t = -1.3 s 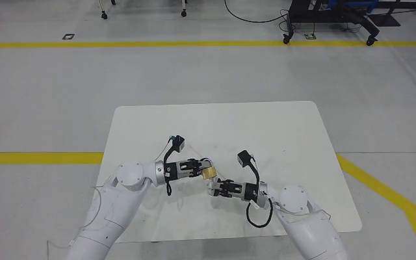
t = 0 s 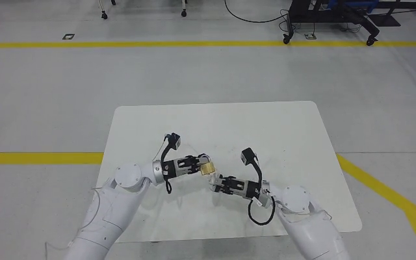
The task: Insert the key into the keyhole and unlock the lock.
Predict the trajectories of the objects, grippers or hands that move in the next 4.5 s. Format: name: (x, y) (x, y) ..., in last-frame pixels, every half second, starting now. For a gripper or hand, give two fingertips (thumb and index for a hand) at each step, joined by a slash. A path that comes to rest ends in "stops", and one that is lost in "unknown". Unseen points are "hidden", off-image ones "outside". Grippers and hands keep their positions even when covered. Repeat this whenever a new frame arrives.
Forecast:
brass padlock: (207, 165) (200, 152) (207, 154) (209, 156) (210, 157) (211, 157) (202, 151) (191, 152) (185, 161) (182, 166)
small silver key: (211, 177) (206, 162) (212, 164) (214, 167) (215, 168) (219, 167) (211, 158) (200, 159) (191, 168) (186, 174)
robot's left gripper: (211, 159)/(211, 159) (202, 143)/(202, 143) (211, 146)/(211, 146) (214, 149)/(214, 149) (215, 151)/(215, 151) (213, 151)/(213, 150) (200, 143)/(200, 143) (187, 150)/(187, 150) (182, 156)/(182, 156) (149, 153)/(172, 151)
robot's right gripper: (209, 180)/(209, 180) (214, 174)/(214, 182) (220, 166)/(212, 181) (215, 169)/(211, 175) (213, 171)/(213, 171) (218, 167)/(218, 167) (226, 162)/(226, 163) (237, 152)/(222, 175) (241, 150)/(222, 178) (241, 150)/(222, 178)

